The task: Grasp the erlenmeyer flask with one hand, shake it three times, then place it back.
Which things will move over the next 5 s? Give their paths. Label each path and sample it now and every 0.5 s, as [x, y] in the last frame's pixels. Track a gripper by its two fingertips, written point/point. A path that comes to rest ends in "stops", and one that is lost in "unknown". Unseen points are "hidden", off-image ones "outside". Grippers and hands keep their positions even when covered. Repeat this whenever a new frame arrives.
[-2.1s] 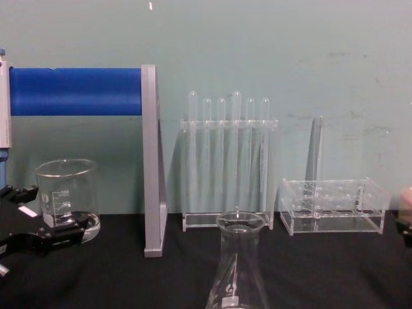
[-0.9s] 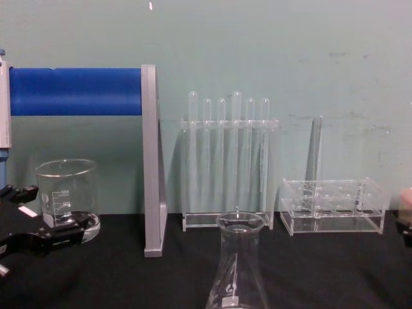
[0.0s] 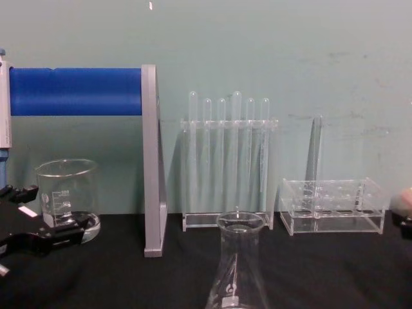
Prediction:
glass erlenmeyer flask: [238, 295] [238, 295] [238, 295] [238, 295] [238, 295] [238, 295] [238, 295] [238, 295] [238, 295] [238, 295] [242, 286]
robot's right gripper: [397, 214]/outside [368, 219]/[408, 193] [337, 243]/[369, 214] [306, 275]/[333, 235] [263, 279]/[290, 233] [236, 262]/[267, 223] [218, 249]/[251, 215] [207, 252]/[240, 219] [206, 255]/[239, 221] [210, 248]/[233, 225] [215, 243]/[230, 228]

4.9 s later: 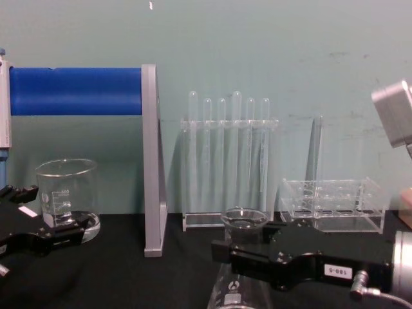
glass erlenmeyer flask: [241, 292] [246, 259] [251, 237] [255, 215] [253, 201] [222, 224] [198, 259] [193, 266] [237, 208] [298, 173] [319, 172]
robot's right gripper: [215, 244]/[230, 229] [220, 207]/[236, 193] [233, 147]/[250, 136] [236, 142]/[253, 132] [232, 146]/[249, 135] [196, 162]/[212, 148] [157, 194]/[173, 171] [148, 206]/[162, 179] [200, 151]/[218, 137] [279, 127]/[301, 119] [305, 126]/[329, 120]

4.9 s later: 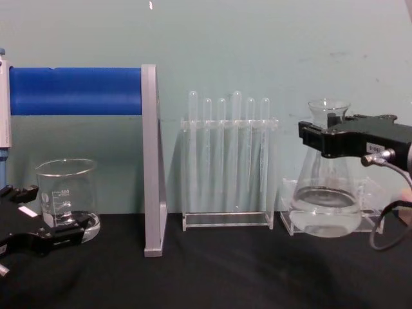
glass erlenmeyer flask: [326, 170] [292, 178] [241, 214] [227, 224] [269, 198] [311, 171] [335, 166] [278, 183] [220, 225] [219, 226] [270, 188]
robot's right gripper: [305, 125]/[329, 119] [270, 130]/[294, 123] [206, 159]/[229, 148] [170, 177]/[195, 162] [229, 144]/[252, 134] [289, 125]/[312, 118] [316, 121]/[339, 115] [259, 133]/[282, 126] [187, 168]/[212, 156] [175, 177]/[200, 164] [244, 137]/[267, 128]

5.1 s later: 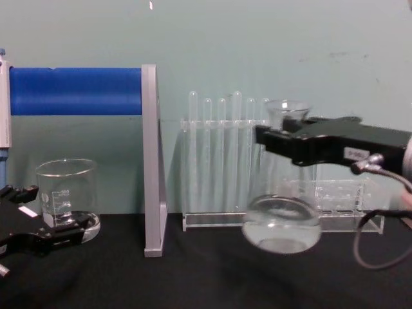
glass erlenmeyer flask: [283, 178] [322, 165] [321, 166] [297, 175] [270, 191] [254, 211] [248, 233] [247, 249] [248, 263] [248, 278] [249, 286]
robot's right gripper: [259, 131]/[281, 123] [303, 119]/[325, 113] [302, 120]/[324, 114] [276, 127]/[299, 120] [247, 140]/[269, 132] [232, 160]/[254, 150] [224, 182]/[245, 170] [223, 200]/[244, 186] [223, 212]/[244, 199] [226, 226]/[247, 212] [226, 234]/[246, 220]

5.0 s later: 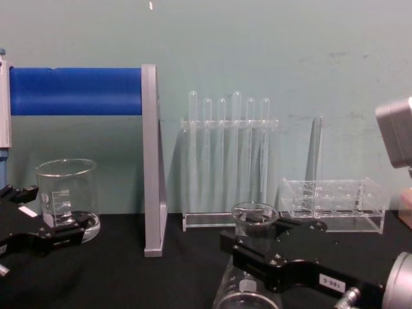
robot's right gripper: [226, 234]/[246, 220] [225, 235]/[245, 221] [214, 241]/[255, 214] [216, 244]/[261, 213] [265, 268]/[303, 228] [337, 235]/[376, 203] [356, 171]/[407, 155] [349, 203]/[401, 189] [349, 209]/[400, 194] stops

